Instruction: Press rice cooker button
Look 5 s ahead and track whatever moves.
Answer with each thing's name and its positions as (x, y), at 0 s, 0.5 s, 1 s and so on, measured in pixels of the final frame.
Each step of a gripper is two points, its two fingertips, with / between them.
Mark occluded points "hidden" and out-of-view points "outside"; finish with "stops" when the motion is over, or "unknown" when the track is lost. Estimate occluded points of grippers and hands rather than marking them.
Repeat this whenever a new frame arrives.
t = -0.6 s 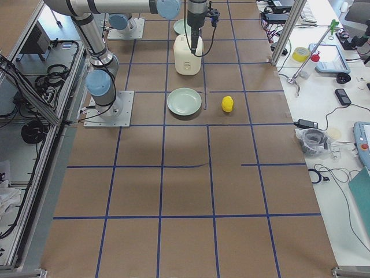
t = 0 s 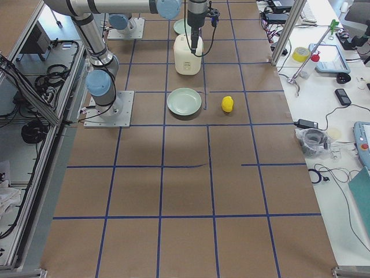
robot gripper: (194, 53)/(194, 52) (194, 53)/(194, 52) (194, 54)/(194, 53) (194, 54)/(194, 53) (193, 51)/(193, 49) (192, 47)/(192, 46) (191, 44)/(191, 43) (189, 45)/(189, 44) (188, 46)/(188, 45) stops

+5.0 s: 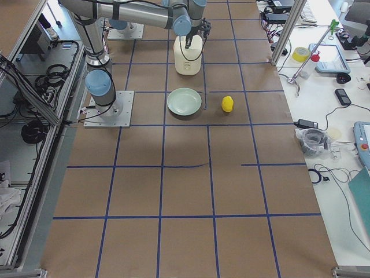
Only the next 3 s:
white rice cooker with hinged lid: (188, 54) (188, 54) (188, 54) (188, 49) (187, 46) stops
robot gripper: (187, 49)/(187, 47) (189, 47)/(189, 46) (190, 45)/(190, 44) (194, 43)/(194, 42) (197, 42)/(197, 41) (197, 45)/(197, 44) (197, 47)/(197, 46)

